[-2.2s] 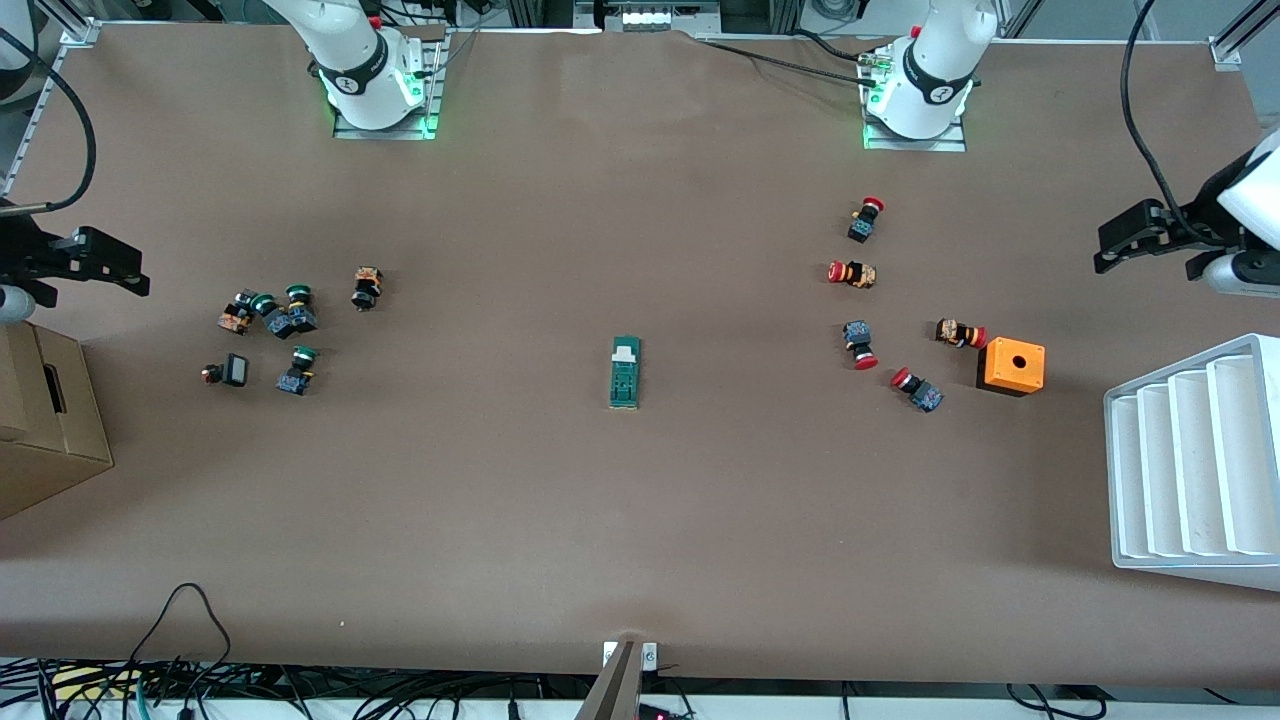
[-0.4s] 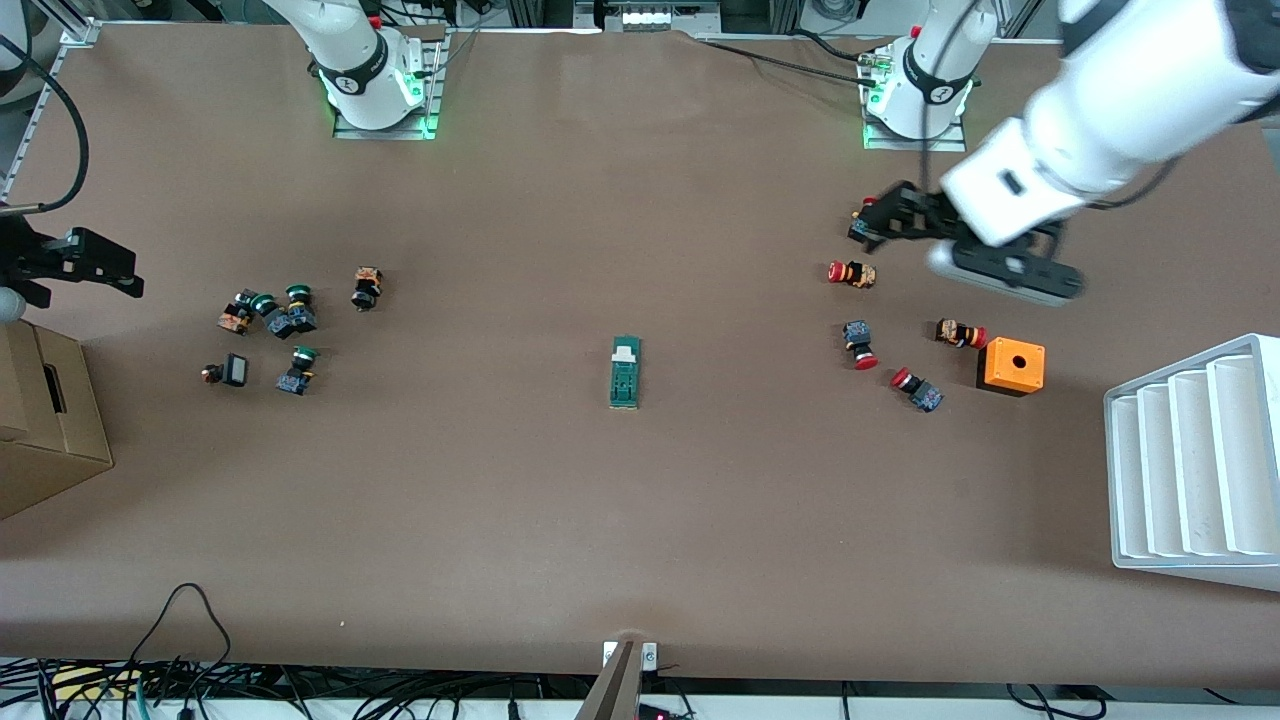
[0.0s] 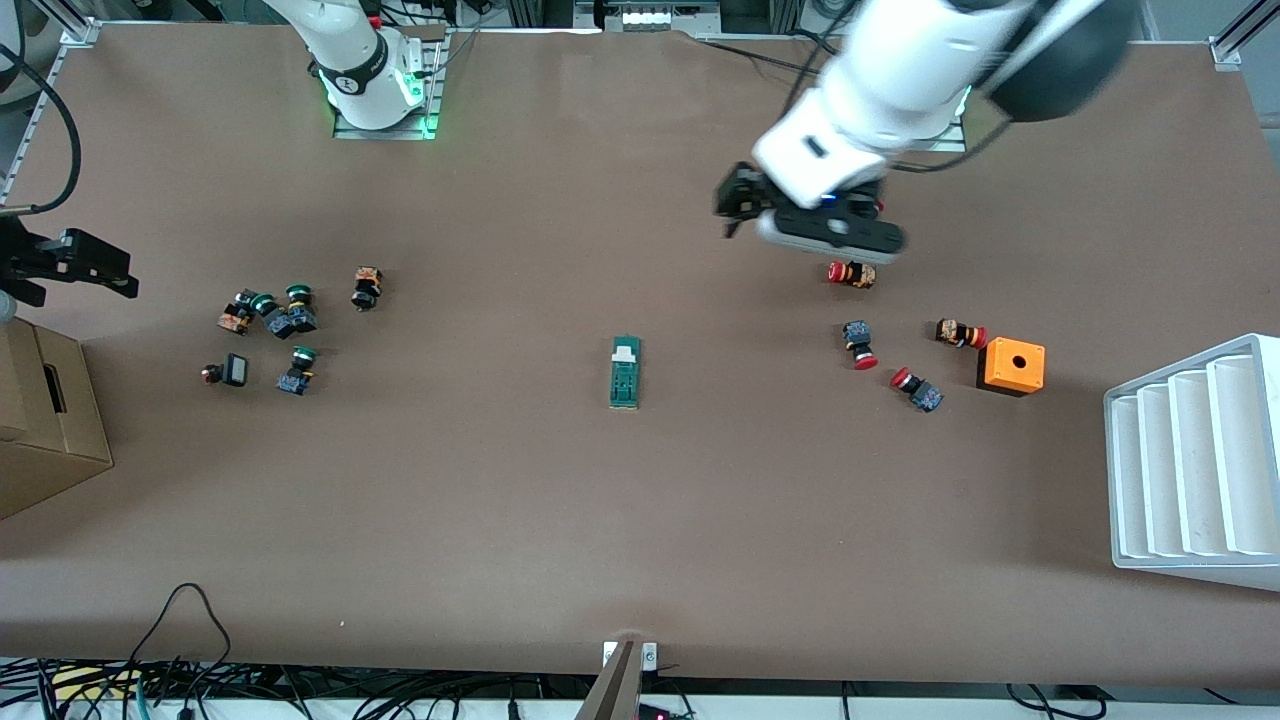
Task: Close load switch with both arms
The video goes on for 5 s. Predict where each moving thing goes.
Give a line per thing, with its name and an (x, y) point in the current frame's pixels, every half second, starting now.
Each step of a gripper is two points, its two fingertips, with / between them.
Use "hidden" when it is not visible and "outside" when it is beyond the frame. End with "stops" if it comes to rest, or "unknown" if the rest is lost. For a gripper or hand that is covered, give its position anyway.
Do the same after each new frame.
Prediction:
robot's left gripper: (728, 232)/(802, 245) (632, 258)/(701, 263) (613, 299)/(675, 300) (600, 317)/(654, 318) (598, 323)/(651, 326) (602, 334)/(653, 338) (605, 345)/(655, 349) (598, 349)/(648, 353) (608, 357)/(641, 360) stops
robot's right gripper: (47, 298)/(132, 291) (58, 302)/(142, 294) (73, 311)/(148, 304) (130, 373)/(191, 377) (196, 394)/(242, 421) (310, 409)/(344, 455) (422, 402)/(444, 458) (515, 374)/(533, 428) (572, 350)/(588, 399) (598, 355)/(610, 395) (618, 348)/(627, 381)

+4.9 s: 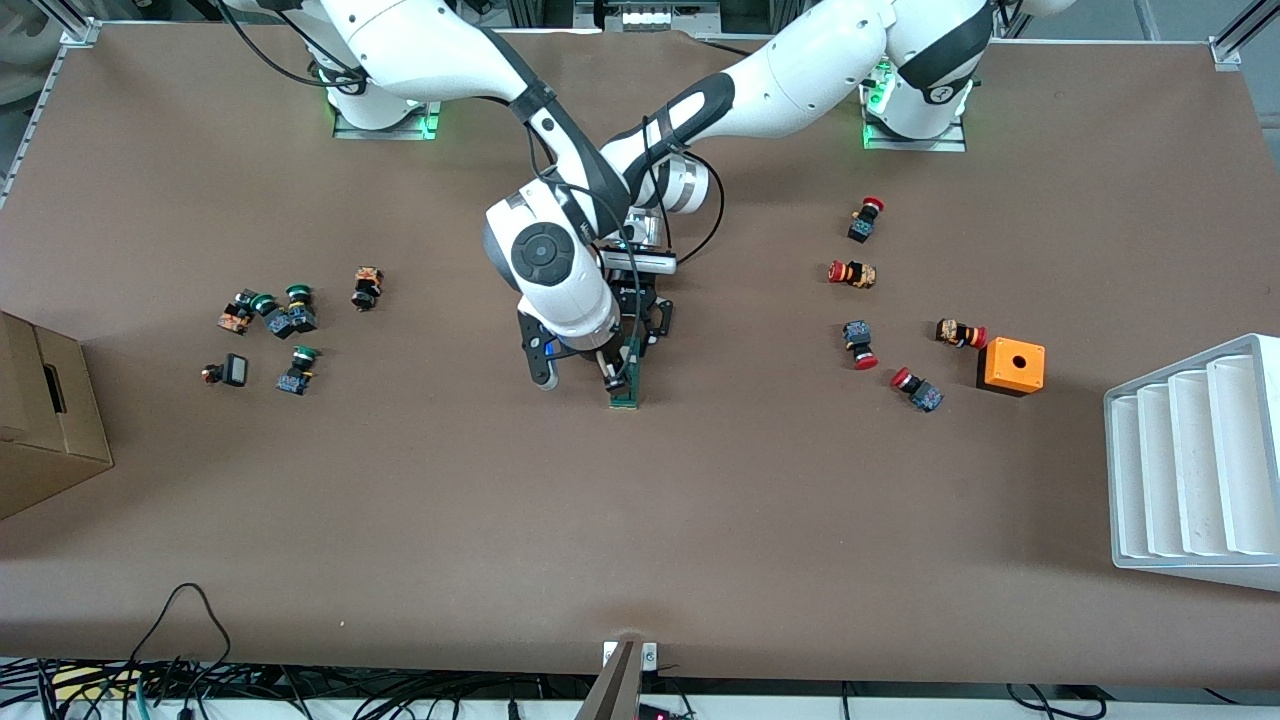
robot's right gripper: (614, 351)/(624, 386) (619, 343)/(626, 372) (622, 339)/(629, 365) (622, 331)/(629, 357) (621, 335)/(628, 360) (622, 341)/(628, 364) (624, 346)/(629, 363) (625, 347)/(628, 360) (624, 349)/(627, 362) (615, 362)/(618, 374) (621, 361)/(624, 373)

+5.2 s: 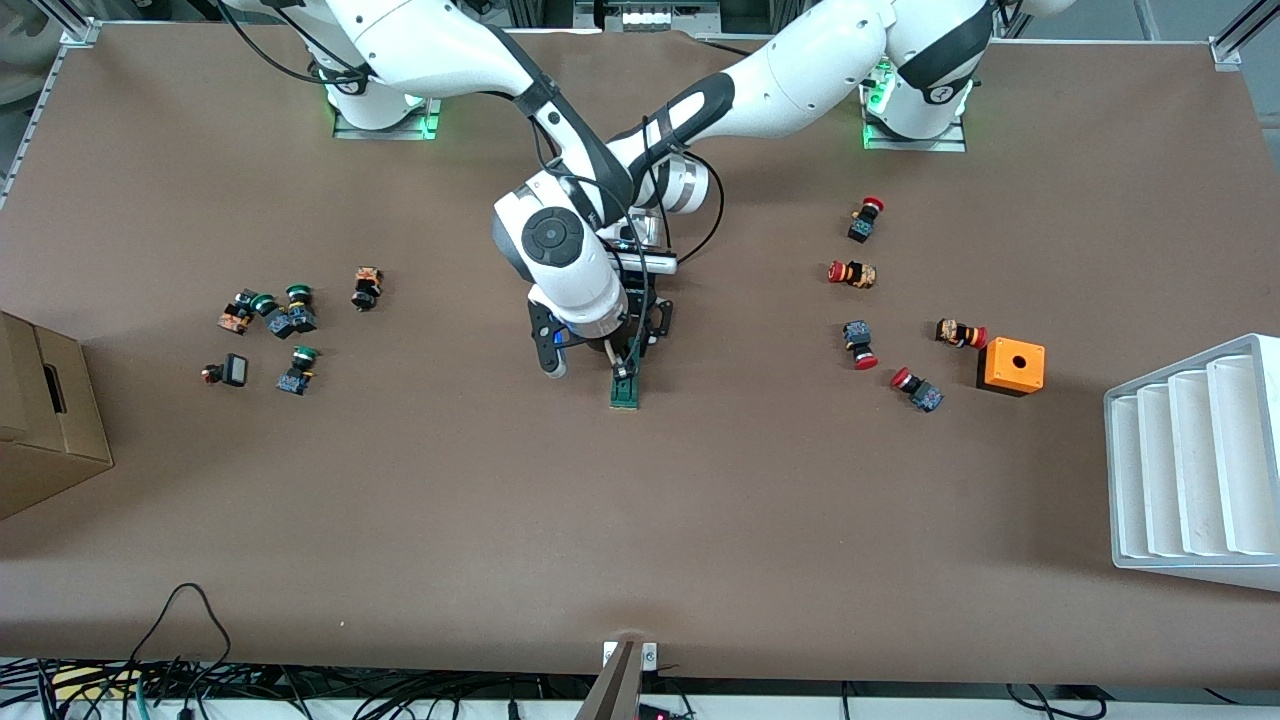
robot's left gripper: (613, 360)/(641, 361) (613, 360)/(641, 361) (613, 360)/(641, 362) (613, 360)/(641, 362) (613, 360)/(641, 362) (613, 360)/(641, 362) (612, 361)/(641, 363) (608, 375)/(660, 376) (589, 352)/(643, 352) (605, 343)/(665, 338) (717, 358)/(787, 351)
robot's right gripper: (626, 359)/(629, 370) (626, 367)/(628, 376) (626, 373)/(628, 380) (625, 383)/(626, 391) (613, 405)/(615, 418) (612, 407)/(614, 420) (539, 404)/(552, 451) (377, 356)/(420, 397) (196, 293)/(258, 304) (131, 266)/(205, 263) (121, 281)/(198, 277)

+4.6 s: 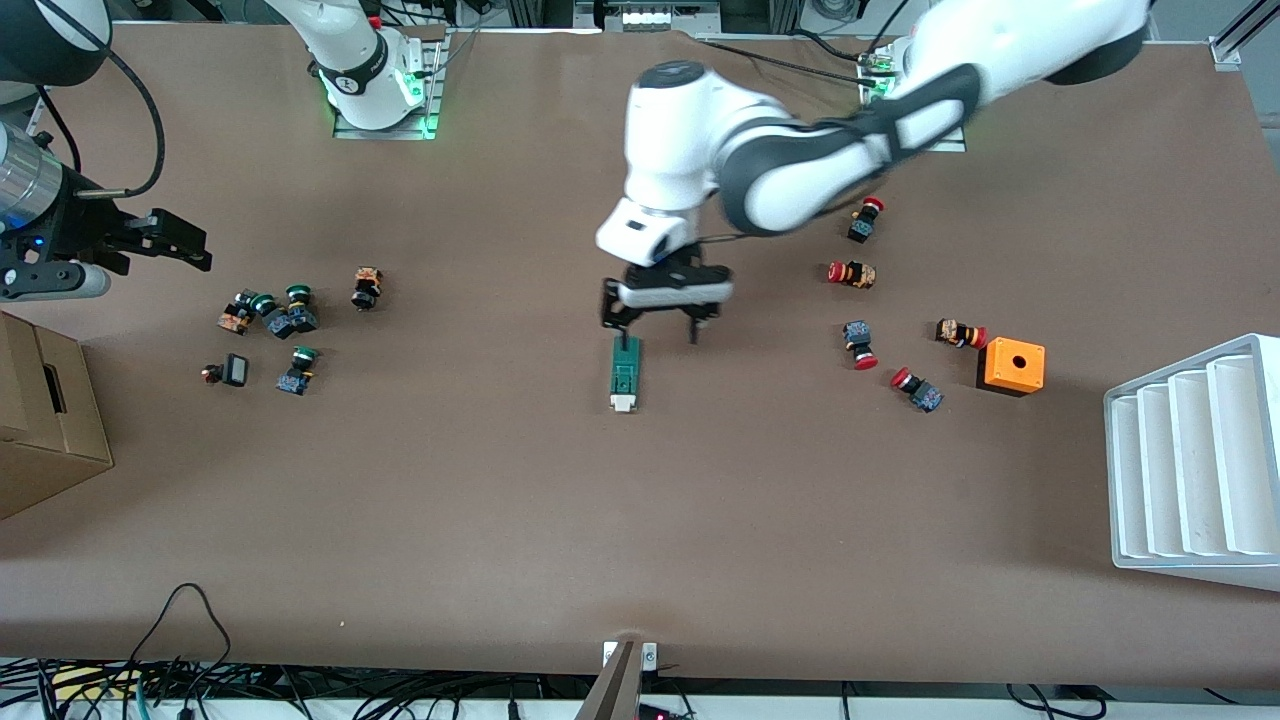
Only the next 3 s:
robot's left gripper: (629, 348)/(691, 342) (767, 363)/(840, 357) (949, 365)/(1028, 367) (1024, 371)/(1106, 373) (1082, 368)/(1159, 373) (1104, 330)/(1186, 334) (1105, 298)/(1187, 303)
robot's right gripper: (130, 269)/(205, 265) (123, 284)/(200, 280) (89, 290)/(174, 286) stops

